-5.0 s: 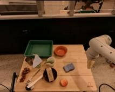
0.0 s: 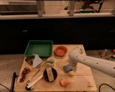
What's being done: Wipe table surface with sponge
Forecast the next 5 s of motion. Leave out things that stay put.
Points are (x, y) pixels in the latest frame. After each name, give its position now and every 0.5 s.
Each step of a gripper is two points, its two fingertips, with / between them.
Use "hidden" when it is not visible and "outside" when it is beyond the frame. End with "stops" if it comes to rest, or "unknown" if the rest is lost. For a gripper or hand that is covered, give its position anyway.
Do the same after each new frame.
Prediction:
robot's right gripper: (74, 70)/(66, 61) (74, 70)/(66, 61) (73, 70)/(65, 62) (73, 70)/(65, 62) (73, 70)/(65, 62) (73, 69)/(65, 62) (73, 70)/(65, 62) (73, 70)/(65, 62) (73, 71)/(65, 62) (71, 69)/(68, 64) (70, 67)/(70, 66)

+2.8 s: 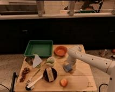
blue sponge: (69, 68) (69, 68) (69, 68) (69, 68) (69, 68) (70, 67) (71, 67) (70, 66) (71, 66) (71, 67) (71, 68)
robot's right gripper: (73, 69)/(65, 62) (73, 70)/(65, 62) (73, 71)/(65, 62) (72, 70)/(66, 63) (71, 68)/(69, 66) (70, 67)/(70, 66) (71, 65)/(71, 65) (72, 64)/(71, 64) (69, 63)/(69, 62) (67, 65)/(66, 65) (71, 66)/(71, 66)

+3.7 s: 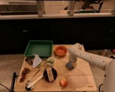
blue sponge: (70, 65) (71, 66) (71, 67) (71, 67) (70, 64) (65, 65) (67, 68) (72, 66) (69, 65) (66, 65) (69, 68)
robot's right gripper: (71, 63)/(71, 63) (67, 63)/(66, 63) (68, 66)/(67, 66) (73, 65)/(72, 65) (70, 61)/(70, 61) (65, 63)/(65, 62) (67, 66)/(67, 66) (72, 64)/(72, 64) (70, 61)/(69, 61) (66, 63)/(66, 62) (69, 66)/(69, 66)

